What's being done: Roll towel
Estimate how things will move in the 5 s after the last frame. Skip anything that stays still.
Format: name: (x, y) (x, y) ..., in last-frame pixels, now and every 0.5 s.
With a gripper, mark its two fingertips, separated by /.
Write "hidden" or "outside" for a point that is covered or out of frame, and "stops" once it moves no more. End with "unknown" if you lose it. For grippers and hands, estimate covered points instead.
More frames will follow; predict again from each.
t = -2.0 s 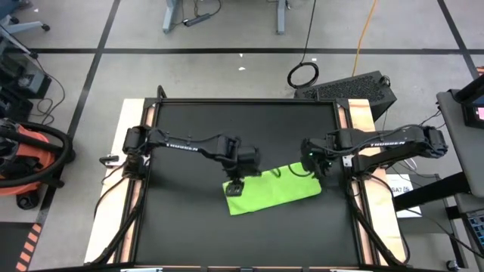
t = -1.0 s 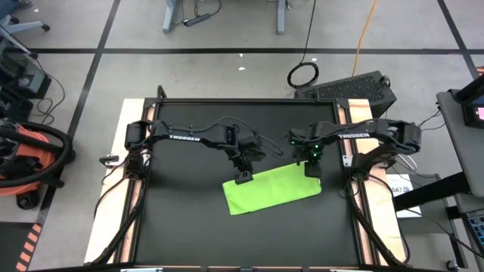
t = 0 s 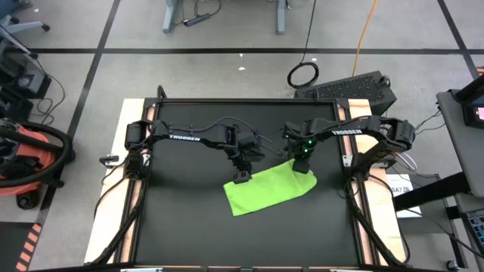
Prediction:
left gripper: (249, 178)/(247, 173) (241, 176)/(239, 173) (245, 182)/(244, 178) (241, 190)/(240, 186) (245, 198)/(244, 195) (253, 195)/(251, 192) (258, 187)/(256, 186) (258, 184)/(256, 183) (259, 180)/(257, 179) (265, 171)/(263, 171) (268, 166)/(265, 166)
right gripper: (292, 160)/(289, 159) (283, 155)/(281, 154) (279, 150)/(277, 148) (284, 161)/(282, 159) (274, 164)/(272, 162) (276, 165)/(274, 162) (286, 164)/(283, 160) (286, 167)/(283, 160) (285, 171)/(281, 159) (286, 172)/(281, 159) (289, 171)/(283, 158)

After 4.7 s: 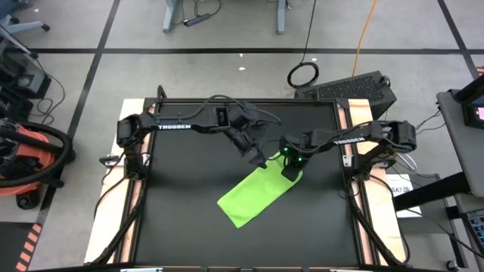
lime green towel: (260, 188) (262, 187) (264, 186) (267, 183) (271, 179) (274, 176) (273, 177) (273, 179) (272, 180) (273, 163) (267, 134)
left gripper: (267, 168)/(265, 168) (268, 165)/(266, 165) (270, 163)/(267, 163) (269, 159)/(269, 159) (266, 153)/(273, 153) (263, 147)/(276, 146) (268, 146)/(284, 143) (275, 151)/(287, 148) (281, 151)/(286, 149) (280, 128)/(281, 127) (261, 120)/(262, 118)
right gripper: (287, 173)/(281, 159) (290, 170)/(285, 158) (294, 167)/(290, 157) (296, 164)/(293, 156) (296, 161)/(294, 156) (296, 158)/(294, 156) (293, 163)/(292, 161) (291, 165)/(290, 163) (292, 170)/(291, 168) (293, 149)/(291, 147) (283, 132)/(282, 130)

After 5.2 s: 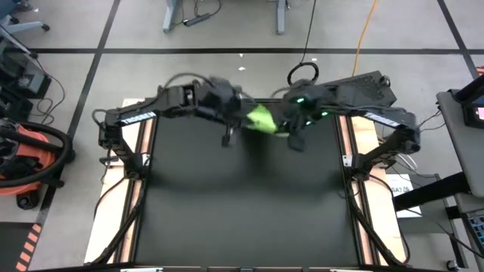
lime green towel: (263, 122) (260, 153) (258, 165) (255, 178) (254, 182) (252, 183) (251, 184) (251, 184) (252, 185) (252, 188) (253, 191)
left gripper: (251, 123)/(252, 121) (247, 163)/(249, 161) (247, 181)/(248, 179) (242, 204)/(244, 202) (240, 213)/(242, 211) (238, 218)/(240, 216) (237, 221)/(239, 219) (237, 221)/(239, 219) (237, 221)/(240, 219) (240, 220)/(243, 217) (244, 218)/(247, 214)
right gripper: (278, 131)/(277, 128) (272, 166)/(271, 163) (272, 184)/(271, 181) (268, 209)/(267, 206) (265, 219)/(264, 215) (262, 225)/(261, 219) (261, 227)/(259, 220) (260, 223)/(258, 217) (261, 226)/(259, 219) (263, 229)/(261, 222) (266, 233)/(263, 225)

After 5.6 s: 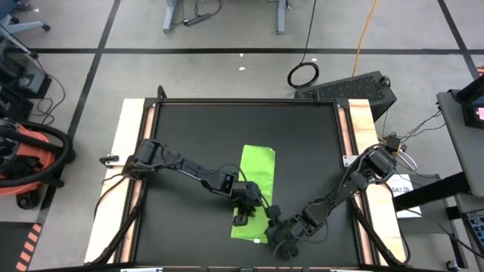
lime green towel: (253, 194) (255, 190) (255, 190) (255, 193) (257, 197) (258, 199) (258, 199) (258, 200) (257, 202) (257, 204) (258, 207)
left gripper: (248, 215)/(251, 212) (252, 211)/(254, 207) (252, 211)/(254, 207) (253, 211)/(256, 208) (242, 226)/(247, 216) (230, 242)/(237, 227) (232, 244)/(238, 232) (235, 245)/(241, 235) (236, 246)/(240, 236) stops
right gripper: (268, 237)/(266, 228) (269, 236)/(267, 226) (270, 236)/(268, 227) (269, 240)/(268, 228) (271, 243)/(270, 229) (273, 244)/(272, 229) (273, 244)/(272, 229) (273, 244)/(272, 229) (274, 245)/(273, 231) (275, 246)/(273, 232) (276, 249)/(275, 235)

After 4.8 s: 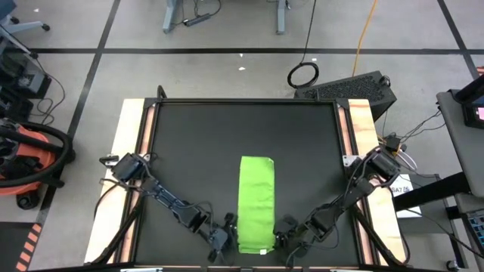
lime green towel: (256, 205) (258, 207) (258, 208) (258, 208) (259, 209) (258, 207) (258, 197) (257, 180) (256, 171) (256, 173) (255, 175)
left gripper: (236, 247)/(239, 237) (239, 247)/(242, 241) (240, 245)/(243, 241) (242, 243)/(243, 240) (243, 240)/(245, 236) (244, 236)/(246, 233) (246, 226)/(247, 223) (246, 206)/(247, 203) (245, 188)/(247, 185) (247, 194)/(249, 191) (242, 209)/(244, 205)
right gripper: (275, 247)/(274, 233) (274, 249)/(275, 234) (274, 249)/(275, 234) (277, 241)/(277, 228) (273, 223)/(272, 212) (267, 204)/(265, 195) (264, 186)/(263, 182) (263, 166)/(261, 162) (262, 154)/(261, 150) (267, 170)/(264, 161) (277, 197)/(275, 183)

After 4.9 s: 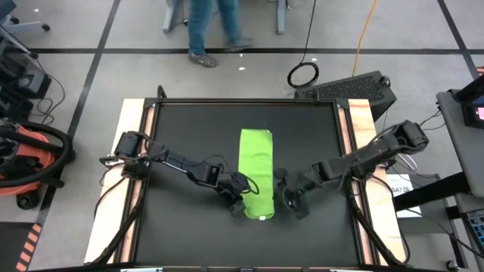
lime green towel: (256, 175) (255, 177) (254, 179) (253, 181) (253, 181) (253, 181) (253, 182) (254, 185) stops
left gripper: (243, 208)/(245, 204) (240, 213)/(242, 207) (237, 219)/(240, 211) (234, 224)/(237, 214) (235, 225)/(239, 215) (235, 226)/(240, 215) (236, 226)/(242, 218) (239, 228)/(243, 223) (242, 229)/(244, 225) (242, 226)/(244, 223) (242, 224)/(244, 221)
right gripper: (278, 195)/(275, 181) (276, 204)/(272, 191) (273, 214)/(269, 201) (271, 223)/(266, 212) (271, 224)/(266, 214) (271, 225)/(266, 216) (269, 227)/(266, 219) (270, 228)/(268, 222) (272, 227)/(270, 222) (274, 224)/(273, 220) (275, 223)/(273, 219)

